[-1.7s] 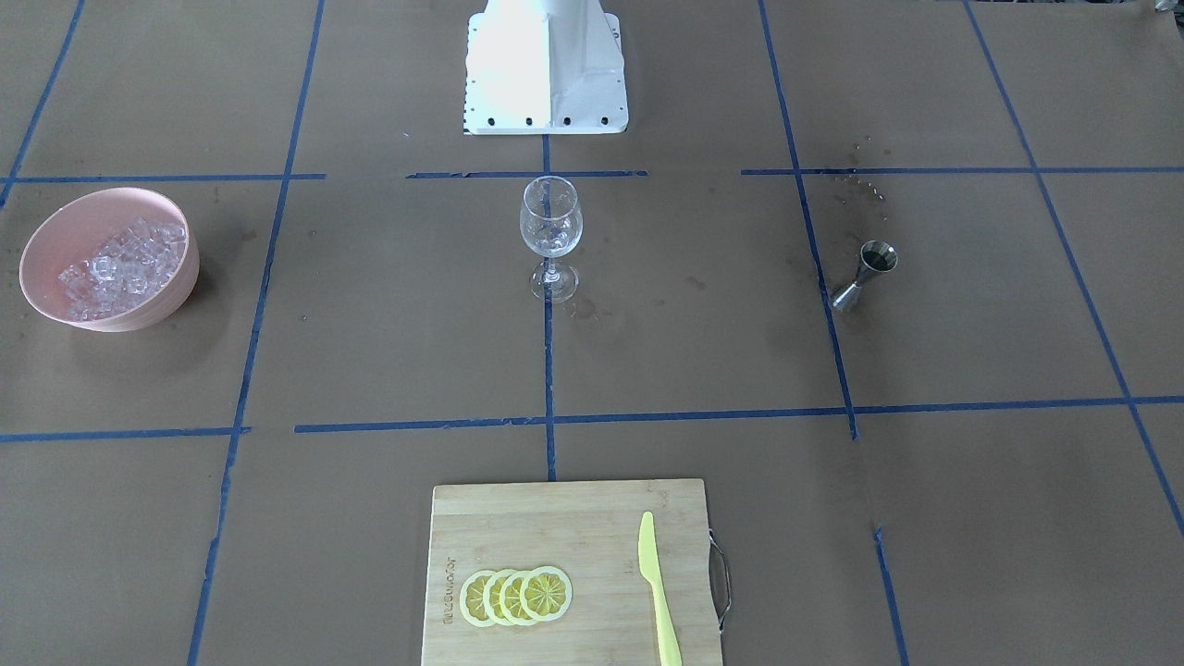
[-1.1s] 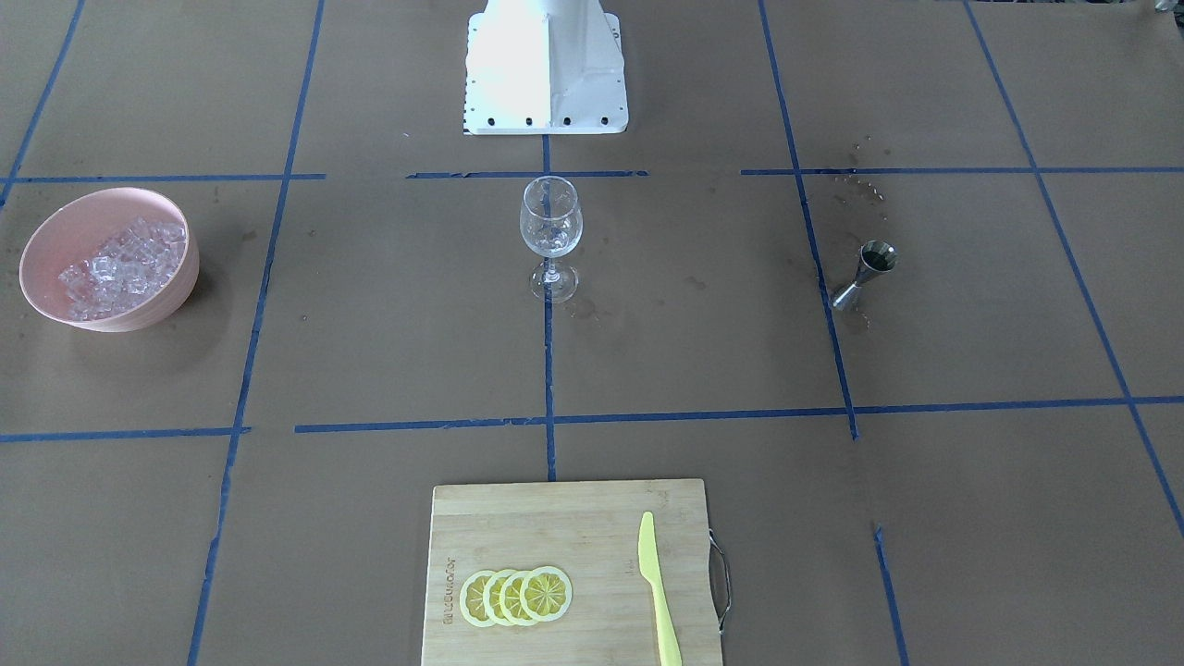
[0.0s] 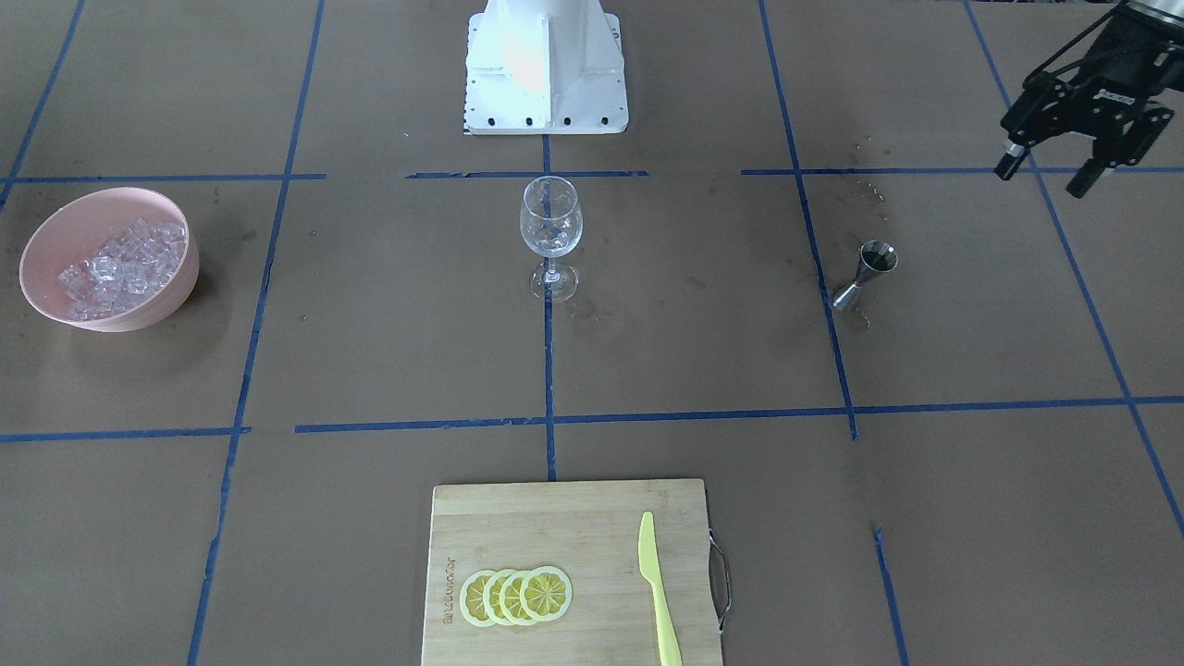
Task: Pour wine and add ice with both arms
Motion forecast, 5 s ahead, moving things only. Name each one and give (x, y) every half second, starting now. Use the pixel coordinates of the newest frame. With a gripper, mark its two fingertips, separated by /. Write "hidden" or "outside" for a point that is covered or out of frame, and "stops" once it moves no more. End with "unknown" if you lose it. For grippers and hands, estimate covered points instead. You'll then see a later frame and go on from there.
steel jigger: (864, 274) (864, 274) (864, 274) (864, 274) (864, 274) (864, 274) (864, 274) (864, 273) (860, 265) (857, 256) (853, 248)
robot's left gripper: (1076, 192)/(1007, 177) (969, 183)/(909, 174) (896, 195)/(840, 193) (891, 238)/(835, 240) (890, 266)/(837, 271) (876, 282)/(834, 286) (875, 287)/(849, 290) (873, 289)/(854, 291) (875, 286)/(861, 287) (876, 270)/(860, 271) (863, 268)/(845, 270)
robot's right gripper: outside outside outside outside outside outside outside outside outside outside (32, 243)/outside

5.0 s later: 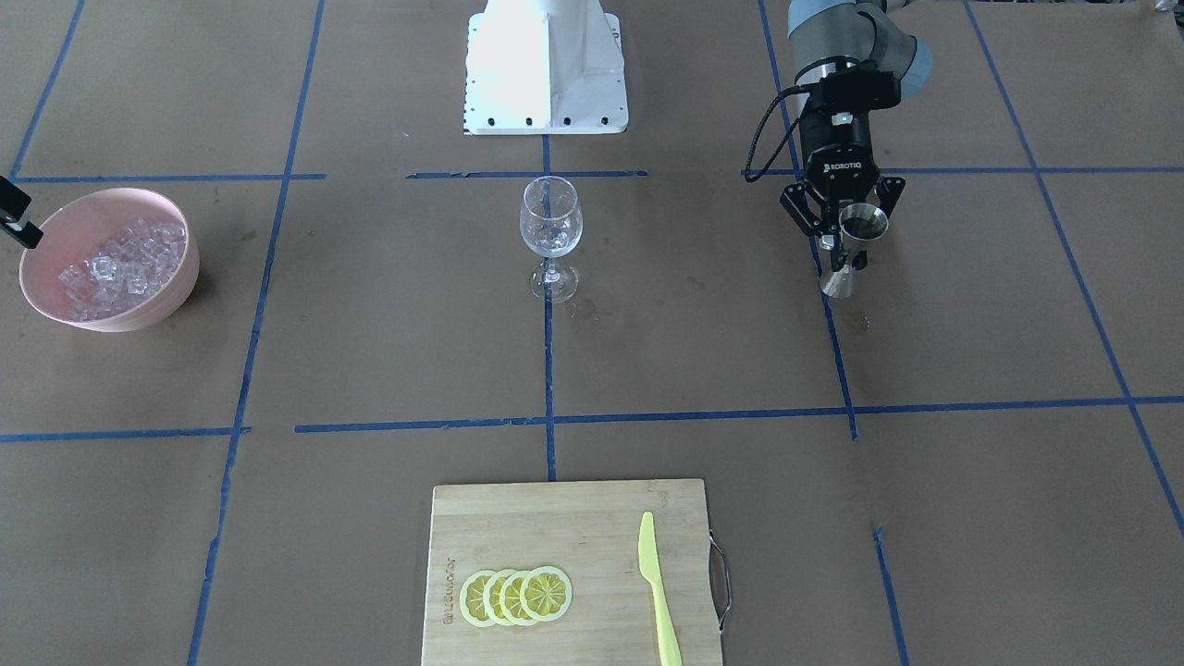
steel jigger: (853, 248) (790, 227) (727, 206) (663, 186) (622, 173) (616, 172) (611, 170) (613, 167) (615, 162) (615, 157) (639, 153)
robot's left gripper: (862, 268)/(844, 270) (813, 249)/(794, 249) (737, 234)/(718, 232) (660, 213)/(643, 212) (629, 191)/(613, 192) (623, 187)/(611, 191) (622, 185)/(613, 191) (621, 179)/(616, 187) (624, 173)/(622, 182) (621, 169)/(620, 179) (639, 157)/(633, 167)
robot's right gripper: (33, 243)/outside (62, 234)/outside (67, 228)/outside (68, 228)/outside (71, 229)/outside (72, 229)/outside (73, 230)/(1, 231) (74, 230)/(1, 231) (74, 231)/(1, 232) (74, 233)/(1, 234) (84, 238)/(10, 239)

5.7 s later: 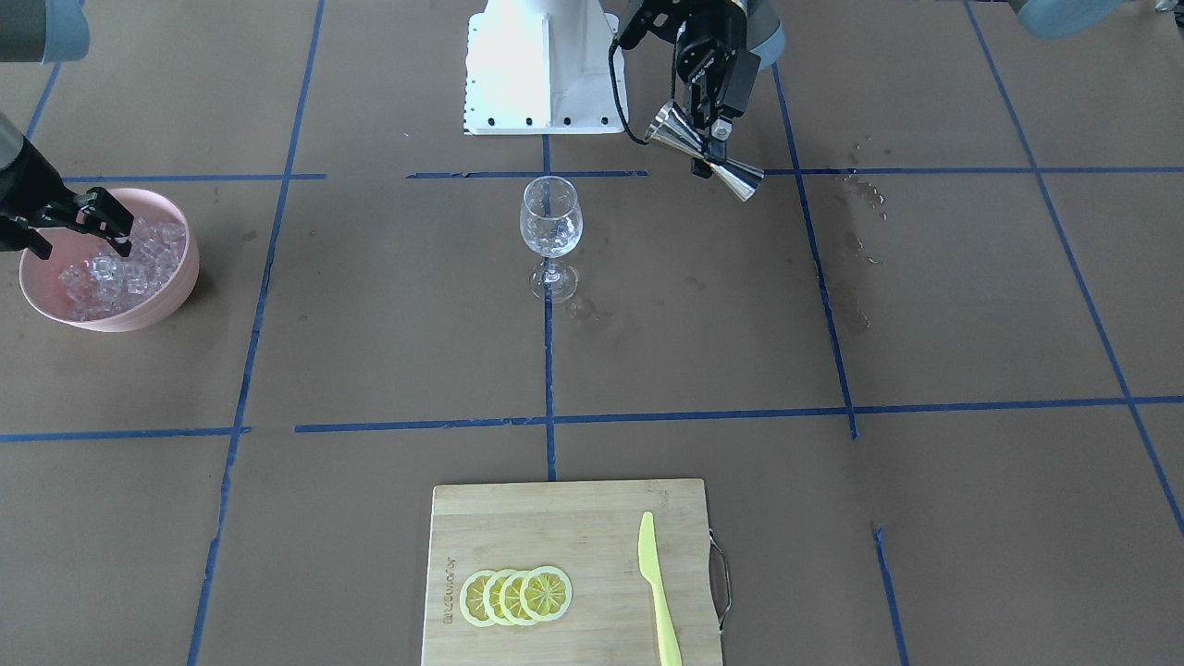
steel jigger: (705, 152) (766, 162) (819, 169) (856, 173) (890, 176) (891, 177) (891, 179) (890, 183) (885, 195) (880, 208) (878, 219)
robot's left gripper: (715, 164)/(704, 174) (773, 174)/(760, 184) (843, 183)/(829, 193) (897, 186)/(881, 196) (909, 186)/(894, 196) (910, 188)/(895, 198) (910, 188)/(895, 198) (916, 192)/(901, 202) (934, 195)/(918, 205) (900, 212)/(881, 215) (881, 239)/(864, 238)
robot's right gripper: (125, 253)/(51, 255) (130, 257)/(63, 260) (122, 262)/(79, 264) (129, 274)/(90, 276) (125, 272)/(86, 274) (118, 265)/(81, 266) (115, 266)/(94, 267) (118, 258)/(100, 259) (125, 246)/(107, 248) stops

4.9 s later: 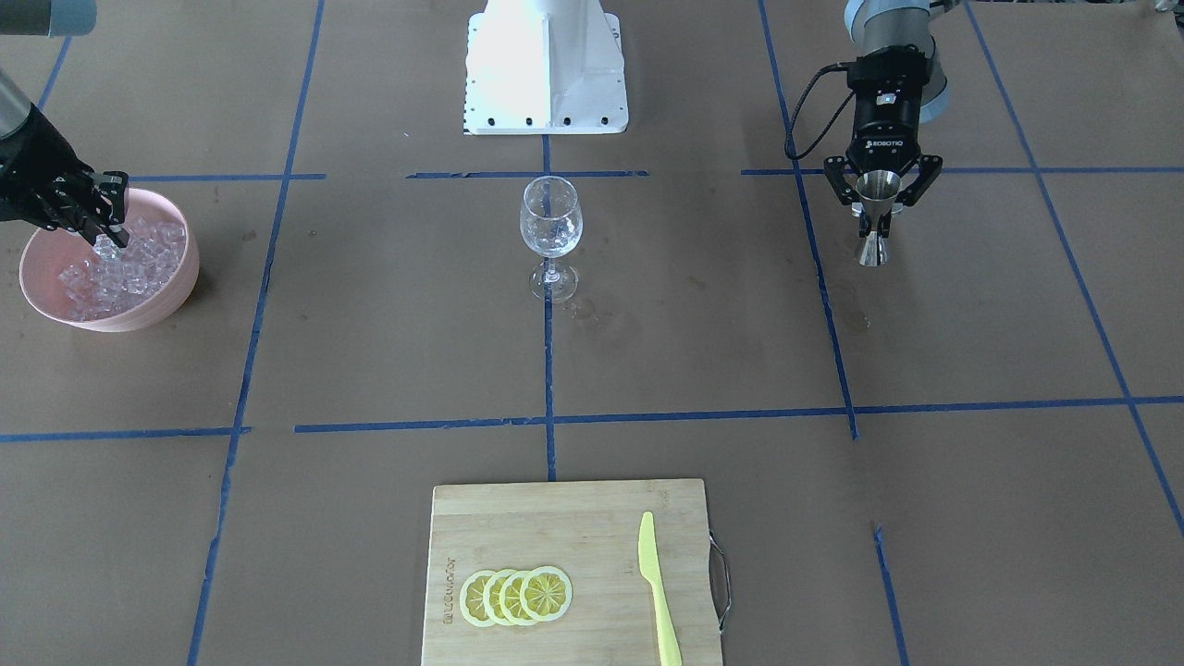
steel jigger: (877, 216) (881, 227) (885, 238) (888, 247) (887, 252) (886, 257) (884, 262) stops
clear ice cube: (107, 246) (108, 245) (109, 243) (114, 240) (136, 230) (159, 220) (173, 218) (187, 216) (208, 211) (235, 204) (262, 196)
robot's left gripper: (884, 235)/(866, 235) (883, 252)/(867, 250) (887, 262)/(873, 259) (889, 268)/(874, 265) (889, 272)/(874, 270) (886, 277)/(872, 275) (886, 282)/(871, 281) (894, 284)/(862, 281) (899, 283)/(852, 278) (902, 273)/(840, 262) (902, 251)/(842, 237)
robot's right gripper: (124, 244)/(106, 246) (126, 245)/(107, 247) (127, 245)/(109, 247) (126, 237)/(108, 240) (137, 220)/(118, 224) (178, 220)/(160, 225) (197, 215)/(179, 220) (209, 212)/(191, 218) (226, 209)/(207, 215) (251, 202)/(233, 209) (275, 195)/(258, 203)

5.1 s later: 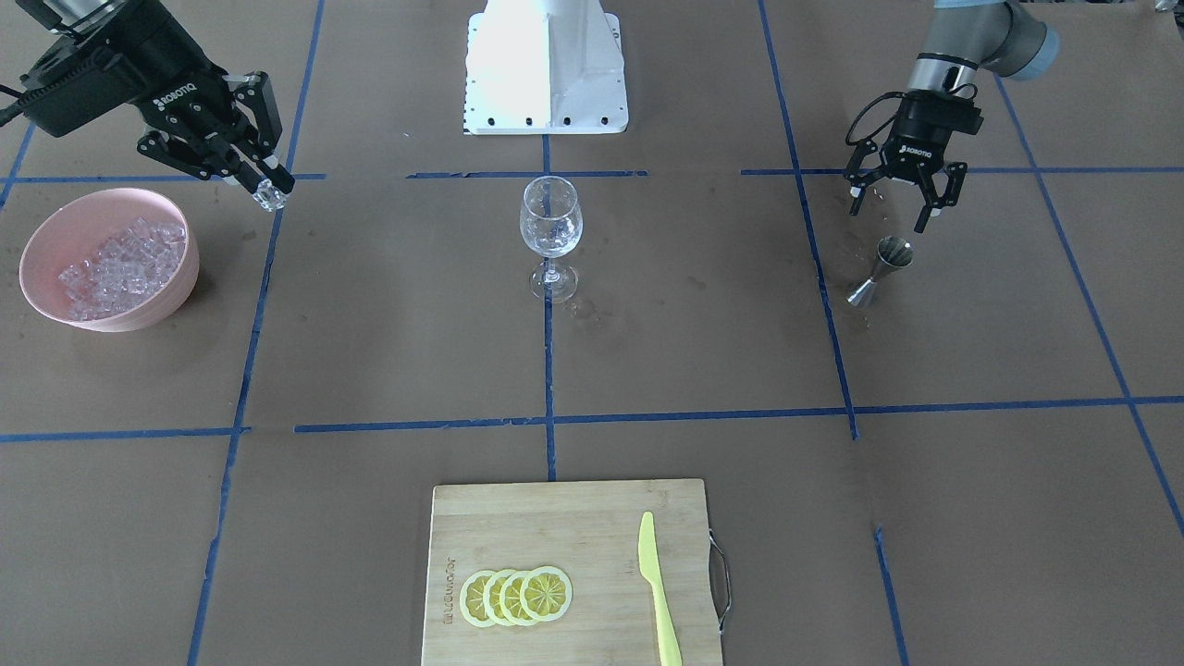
clear ice cube: (270, 194) (356, 188) (442, 182) (501, 181) (534, 183) (548, 187) (551, 201) (550, 218) (549, 231) stops
robot's left gripper: (914, 234)/(854, 218) (896, 196)/(839, 177) (880, 165)/(822, 147) (866, 158)/(806, 140) (851, 164)/(788, 146) (855, 174)/(782, 155) (859, 183)/(777, 165) (912, 246)/(823, 226) (1046, 333)/(951, 313) outside/(1118, 343) outside
robot's right gripper: (290, 192)/(272, 200) (352, 177)/(333, 186) (458, 174)/(440, 182) (535, 175)/(518, 183) (552, 180)/(536, 187) (557, 181)/(541, 188) (580, 163)/(522, 186) (543, 152)/(467, 174) (408, 209)/(322, 221) (207, 266)/(108, 280) outside

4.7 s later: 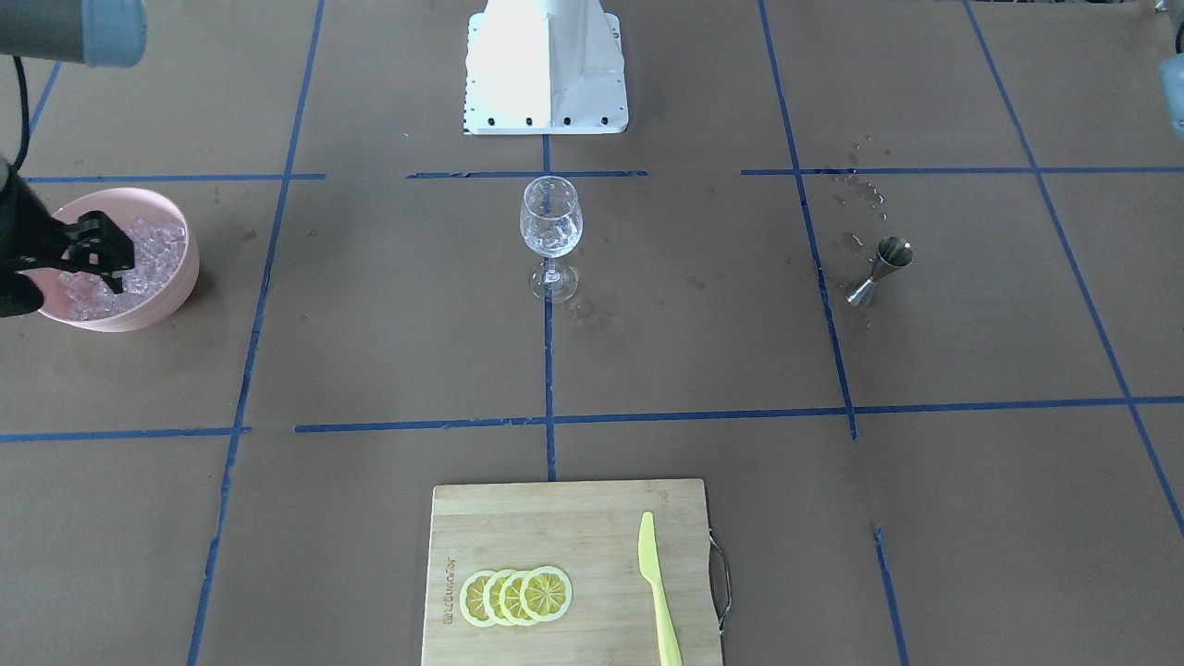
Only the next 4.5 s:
robot's right gripper: (117, 287)/(12, 302) outside outside outside outside outside outside outside stops

